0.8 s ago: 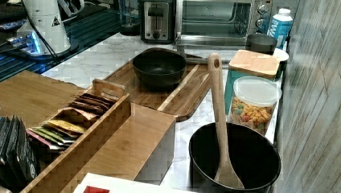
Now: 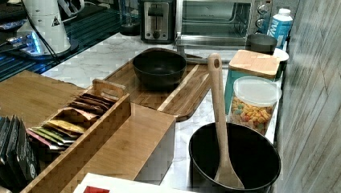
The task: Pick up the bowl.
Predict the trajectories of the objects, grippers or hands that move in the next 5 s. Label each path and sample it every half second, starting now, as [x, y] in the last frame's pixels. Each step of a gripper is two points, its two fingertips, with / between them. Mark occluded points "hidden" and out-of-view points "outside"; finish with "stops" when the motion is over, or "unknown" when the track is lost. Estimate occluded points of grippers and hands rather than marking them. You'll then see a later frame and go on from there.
black bowl: [160, 70] [160, 70] [160, 70] [160, 70] [160, 70] [160, 70] [160, 70] [160, 70] [159, 70] [162, 63] [169, 51]
black robot gripper: outside outside outside [117, 32]/[149, 28] [117, 46]/[148, 41] [118, 56]/[147, 51] [119, 63]/[146, 58] [120, 69]/[145, 65] [125, 74]/[140, 71] [134, 66]/[139, 64] [141, 53]/[146, 50]

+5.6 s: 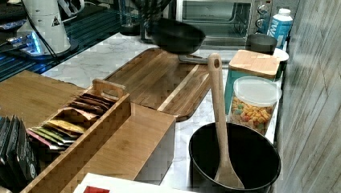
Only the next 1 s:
black bowl: [177, 36] [194, 14] [205, 0]

